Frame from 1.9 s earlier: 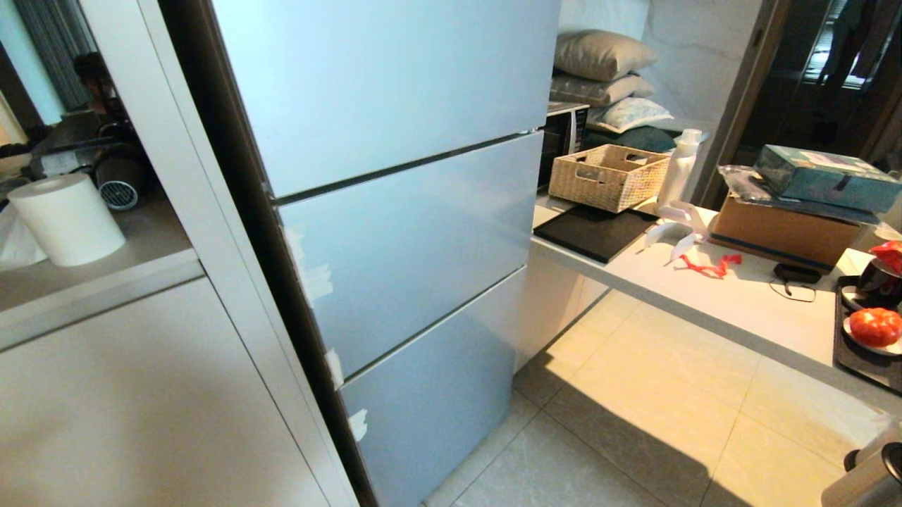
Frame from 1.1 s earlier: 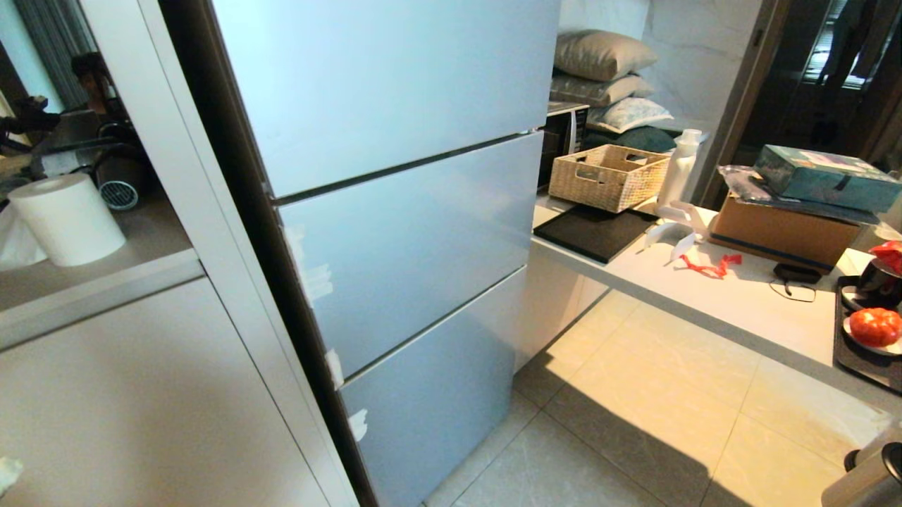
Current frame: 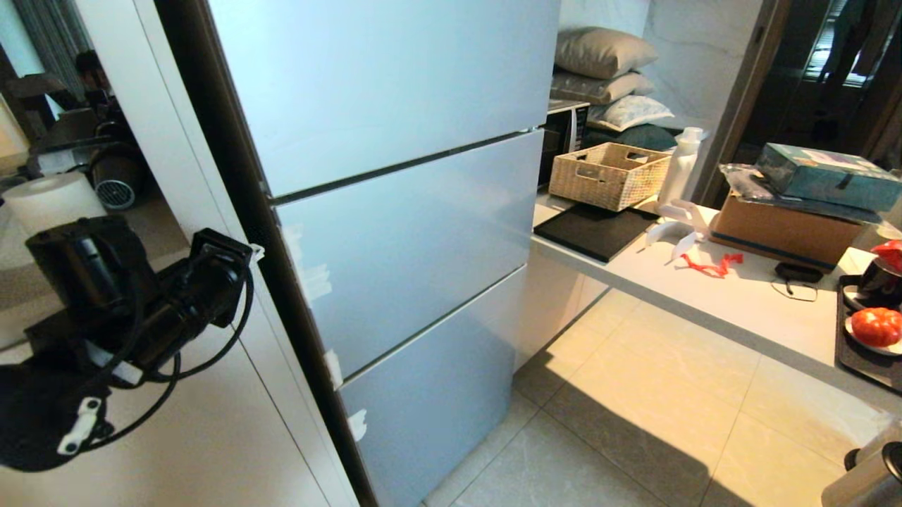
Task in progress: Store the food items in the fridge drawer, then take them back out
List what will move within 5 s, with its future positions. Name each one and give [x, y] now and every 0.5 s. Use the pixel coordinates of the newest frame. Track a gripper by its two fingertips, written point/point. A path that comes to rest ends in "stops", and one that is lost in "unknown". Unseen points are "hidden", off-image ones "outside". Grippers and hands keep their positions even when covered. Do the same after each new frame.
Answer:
silver-blue middle fridge door: [414, 246] [414, 246] [414, 246] [418, 249] [425, 256] [466, 267] [543, 280] [625, 277] [676, 253] [687, 240] [688, 238]
robot's left gripper: [251, 248]/[251, 246] [260, 240]/[260, 238] [273, 241]/[274, 239] [300, 248]/[301, 246] [320, 268]/[321, 266] [344, 295]/[345, 293] [342, 315]/[343, 313] [271, 237]/[273, 235] [26, 322]/[29, 321] outside outside

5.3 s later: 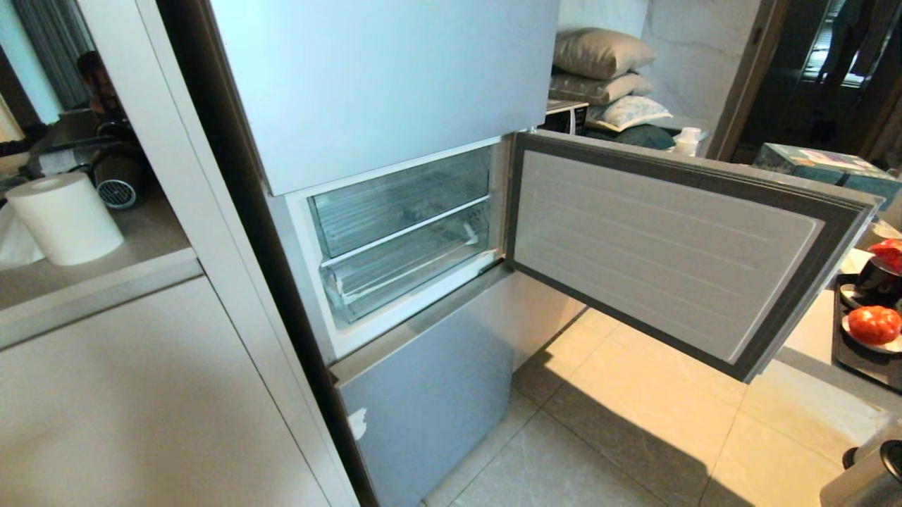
silver-blue middle fridge door: [688, 238] [751, 269] [815, 300] [875, 330] [884, 334] [892, 337] hidden hidden hidden hidden hidden
clear plastic fridge drawer: [409, 263] [515, 273] [622, 284] [723, 292] [743, 282] [761, 270] [767, 254] stops
robot's right gripper: outside outside outside outside outside outside outside outside outside [764, 291]/[829, 296] [689, 270]/[752, 273]

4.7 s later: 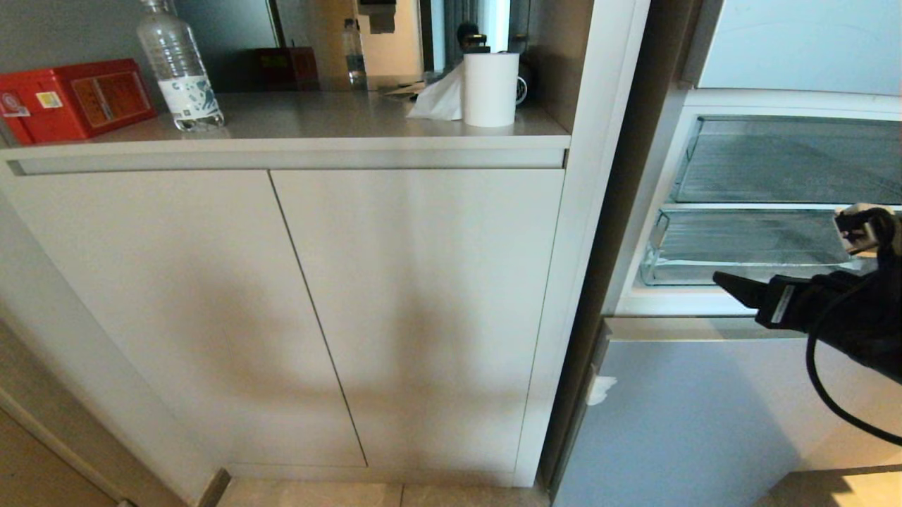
clear plastic fridge drawer: [769, 248] [769, 248] [769, 248] [769, 248] [769, 248] [769, 248] [769, 248] [771, 249] [774, 254] [782, 272] [787, 286]
robot's right gripper: [718, 272]/[781, 276] [676, 259]/[738, 263] [663, 247]/[722, 252] [651, 238]/[708, 244] [647, 229]/[702, 235] [642, 231]/[696, 236] [638, 232]/[667, 233] [653, 228]/[654, 229] [664, 236]/[665, 236] [689, 267]/[691, 267] [706, 304]/[749, 305]

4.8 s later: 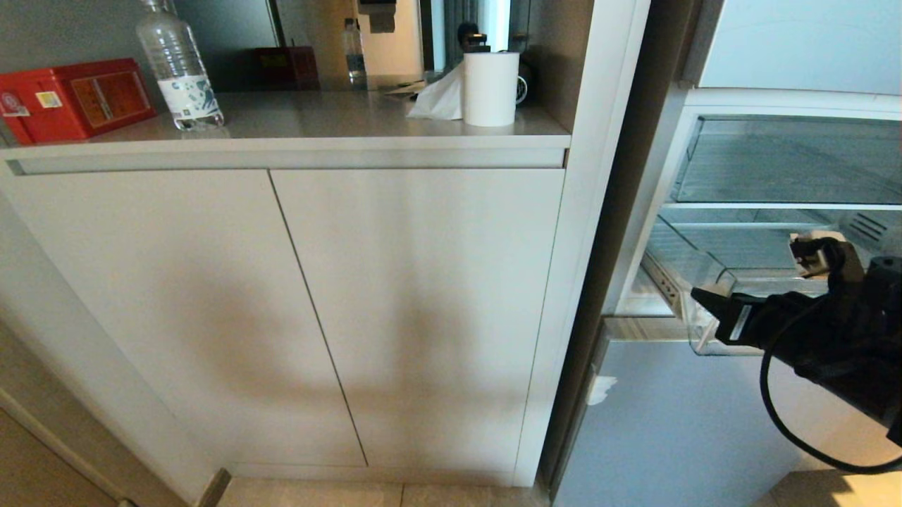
clear plastic fridge drawer: [786, 284] [788, 288] [788, 289] [788, 289] [789, 291] [792, 300] [794, 305] [795, 309] stops
robot's right gripper: [694, 286]/[721, 287] [739, 336]/[800, 337] [866, 308]/outside [809, 253]/outside [751, 246]/[835, 252] [750, 280]/[833, 287] [785, 284]/[877, 294] [836, 264]/[894, 273] outside outside outside

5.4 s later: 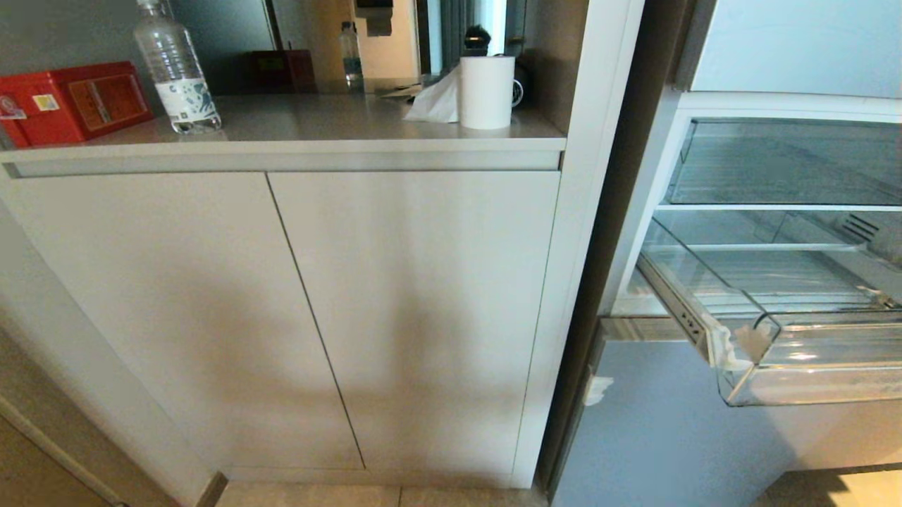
silver-blue middle fridge door: hidden [848, 222] [777, 215] [688, 198] [624, 186] stops
clear plastic fridge drawer: [793, 313] [699, 272] [551, 251] [448, 252] [372, 254] stops

